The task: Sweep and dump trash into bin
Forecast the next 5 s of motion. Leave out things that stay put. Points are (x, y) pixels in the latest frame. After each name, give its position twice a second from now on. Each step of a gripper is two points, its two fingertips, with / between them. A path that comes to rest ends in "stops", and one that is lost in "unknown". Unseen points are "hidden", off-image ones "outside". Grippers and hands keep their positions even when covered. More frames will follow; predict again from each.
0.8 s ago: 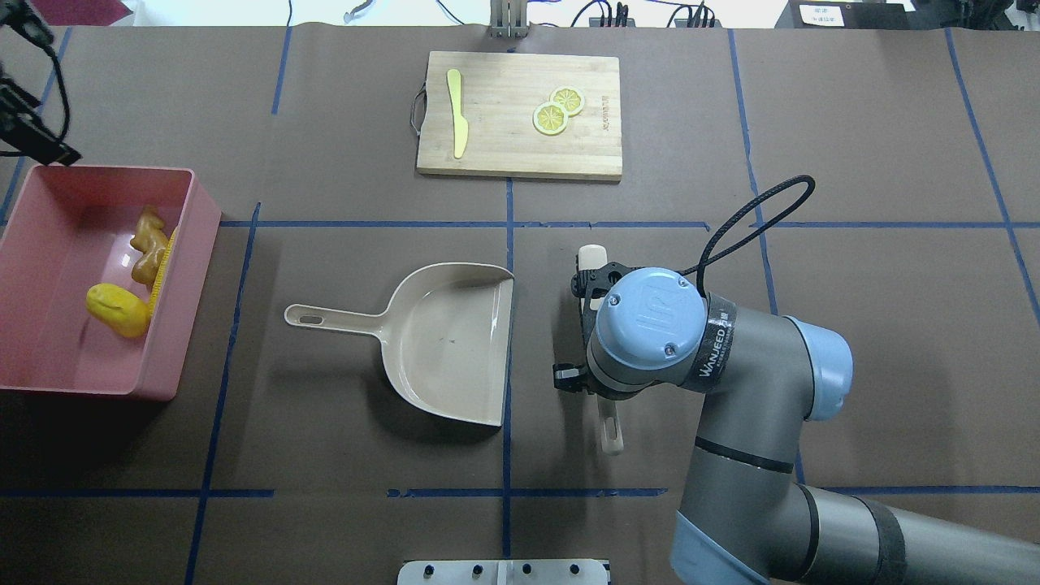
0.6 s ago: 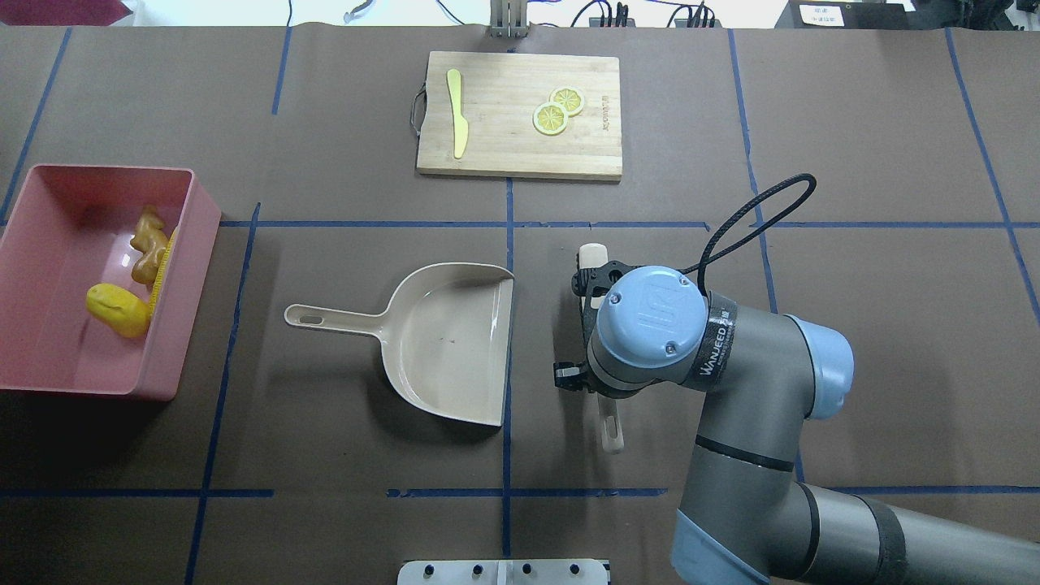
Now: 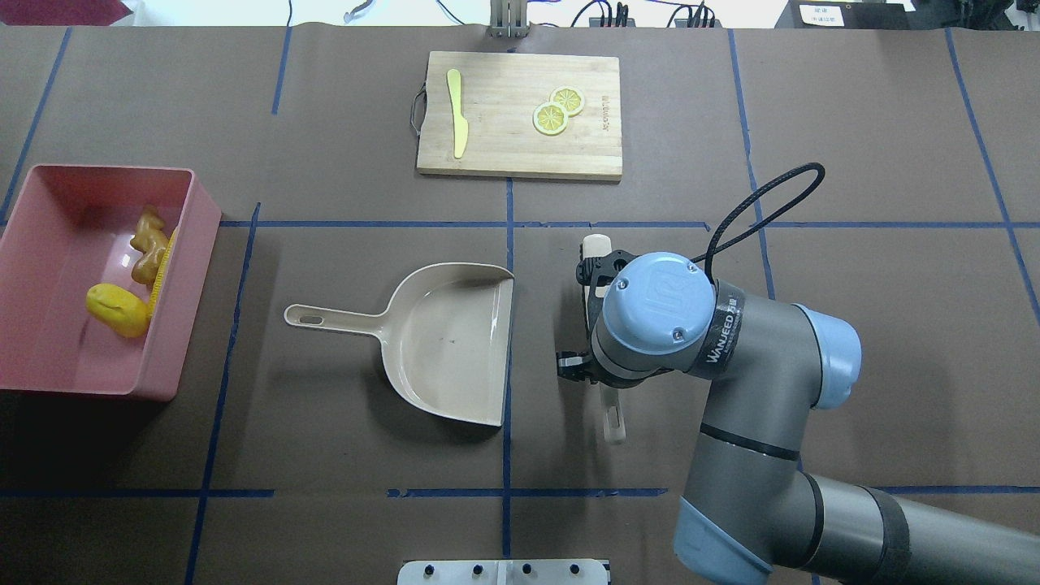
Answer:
white hand brush with black bristles: (603, 328) (666, 298) (781, 276) (947, 322) (989, 337) stops
robot's right gripper: (594, 375)/(612, 374) (670, 335)/(688, 333) (831, 330)/(850, 328) (944, 375)/(962, 373) (987, 392)/(1004, 391) (1003, 404)/(1020, 403) (1002, 387)/(1038, 386) (1038, 356)/outside outside outside outside

